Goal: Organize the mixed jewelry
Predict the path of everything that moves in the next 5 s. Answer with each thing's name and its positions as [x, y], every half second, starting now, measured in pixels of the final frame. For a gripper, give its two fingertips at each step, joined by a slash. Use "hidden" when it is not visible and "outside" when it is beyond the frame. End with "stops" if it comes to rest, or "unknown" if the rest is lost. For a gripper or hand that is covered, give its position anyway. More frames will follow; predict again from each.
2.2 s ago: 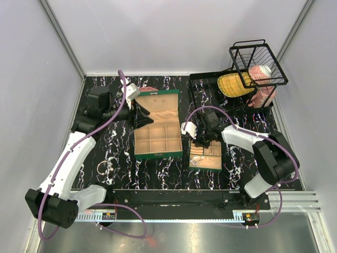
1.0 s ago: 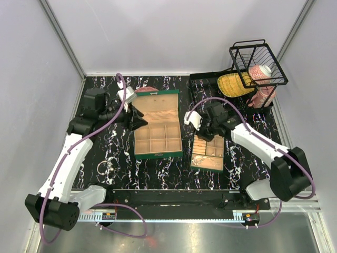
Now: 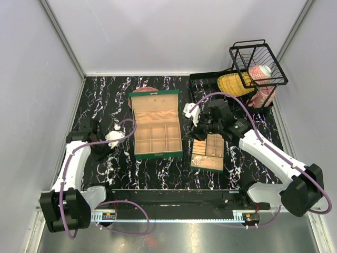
silver open bangle bracelet: [104, 168] [104, 168] [104, 168] [104, 168] [105, 166] [109, 157] [114, 146] [130, 134] [145, 129] [156, 127] [159, 128]
robot's left gripper: [101, 154]/[105, 161] [99, 152]/[103, 159] [101, 153]/[105, 161] [102, 154]/[106, 162] [105, 157]/[106, 160] [109, 157]/[109, 157] [110, 141]/[110, 141] [121, 128]/[121, 128] [143, 121]/[143, 121] [152, 123]/[152, 123] [154, 123]/[154, 123]
robot's right gripper: [187, 135]/[188, 131] [187, 135]/[188, 132] [187, 136]/[188, 133] [187, 137]/[188, 133] [187, 137]/[188, 134] [188, 136]/[189, 133] [191, 134]/[192, 132] [195, 130]/[195, 129] [198, 126]/[199, 125] stops

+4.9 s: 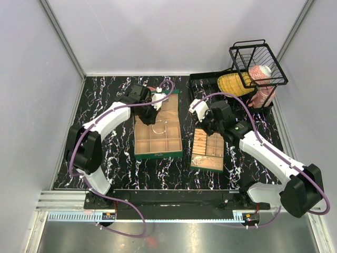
robot's left gripper: [155, 123]/[155, 123] [153, 127]/[153, 127] [154, 130]/[154, 130] [151, 127]/[154, 131] [150, 115]/[154, 121] [147, 119]/[152, 125] [146, 120]/[151, 127] [146, 121]/[151, 128] [145, 123]/[151, 130] stops
robot's right gripper: [200, 125]/[201, 125] [200, 125]/[201, 125] [200, 126]/[202, 124] [207, 130]/[211, 126] [220, 136]/[224, 132] [225, 143]/[230, 140] [223, 141]/[228, 139] [220, 140]/[225, 139] [220, 142]/[224, 141] stops

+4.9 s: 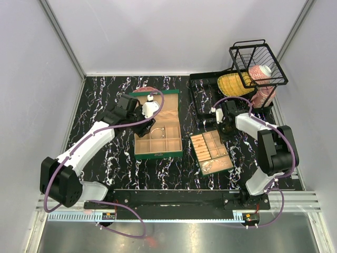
small divided jewelry tray: [212, 153] [214, 154] [215, 155] [216, 151] [212, 146] [199, 143] [207, 156] [213, 162] stops
robot's left gripper: [144, 124]/[150, 131] [144, 125]/[149, 132] [143, 125]/[148, 132] [139, 124]/[144, 130] [129, 120]/[135, 125] [121, 120]/[127, 124] [118, 120]/[124, 124] stops
robot's right gripper: [222, 142]/[223, 142] [222, 141]/[222, 141] [219, 140]/[219, 140] [218, 135]/[218, 135] [212, 128]/[212, 128] [195, 126]/[195, 126] [202, 140]/[202, 140] [207, 146]/[207, 146] [206, 144]/[206, 144] [206, 144]/[207, 141] [209, 139]/[211, 133]

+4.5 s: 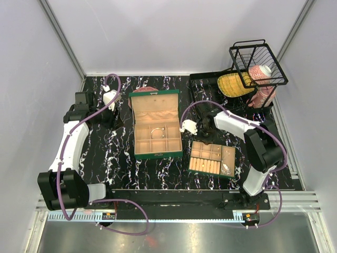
small divided jewelry tray: [212, 160] [212, 160] [212, 160] [212, 160] [212, 160] [215, 164] [218, 167] [215, 154] [211, 142] [201, 135] [190, 127]
robot's right gripper: [206, 143]/[207, 141] [211, 139]/[214, 132] [229, 155]/[234, 147] [233, 159]/[240, 152] [232, 159]/[238, 154] [232, 156]/[234, 155] [233, 153]/[233, 153] [232, 142]/[232, 142] [230, 131]/[230, 131] [225, 121]/[225, 121] [211, 120]/[211, 120]

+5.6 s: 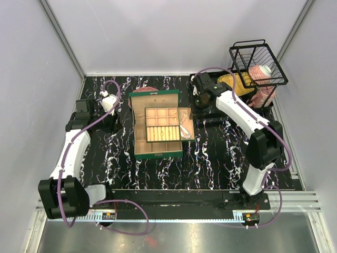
small divided jewelry tray: [170, 125] [162, 128] [158, 129] [157, 128] [157, 130] [158, 132] [158, 133] [158, 133] [160, 134] stops
robot's left gripper: [116, 123]/[122, 126] [117, 126]/[123, 129] [117, 125]/[123, 128] [117, 126]/[124, 129] [117, 126]/[124, 129] [117, 126]/[124, 129] [117, 126]/[123, 129] [117, 126]/[124, 130] [118, 127]/[124, 130] [118, 127]/[124, 130] [120, 130]/[126, 133]
robot's right gripper: [191, 118]/[191, 118] [183, 123]/[183, 123] [179, 123]/[179, 123] [178, 123]/[178, 123] [178, 124]/[178, 124] [179, 126]/[179, 126] [179, 126]/[179, 126] [180, 125]/[180, 125] [181, 126]/[181, 126] stops

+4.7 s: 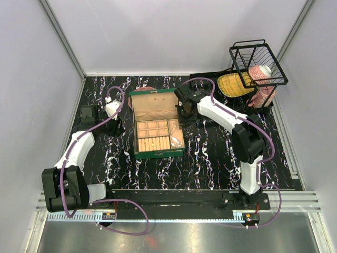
robot's left gripper: [118, 127]/[124, 130] [125, 134]/[130, 138] [131, 138]/[135, 142] [133, 139]/[138, 143] [133, 139]/[138, 143] [134, 139]/[139, 143] [134, 138]/[139, 142] [132, 134]/[137, 138] [129, 133]/[135, 137] stops
robot's right gripper: [181, 128]/[181, 128] [181, 128]/[181, 128] [181, 127]/[181, 127] [183, 124]/[183, 124] [183, 122]/[183, 122] [182, 122]/[182, 122] [181, 121]/[181, 121] [181, 121]/[181, 121] stops

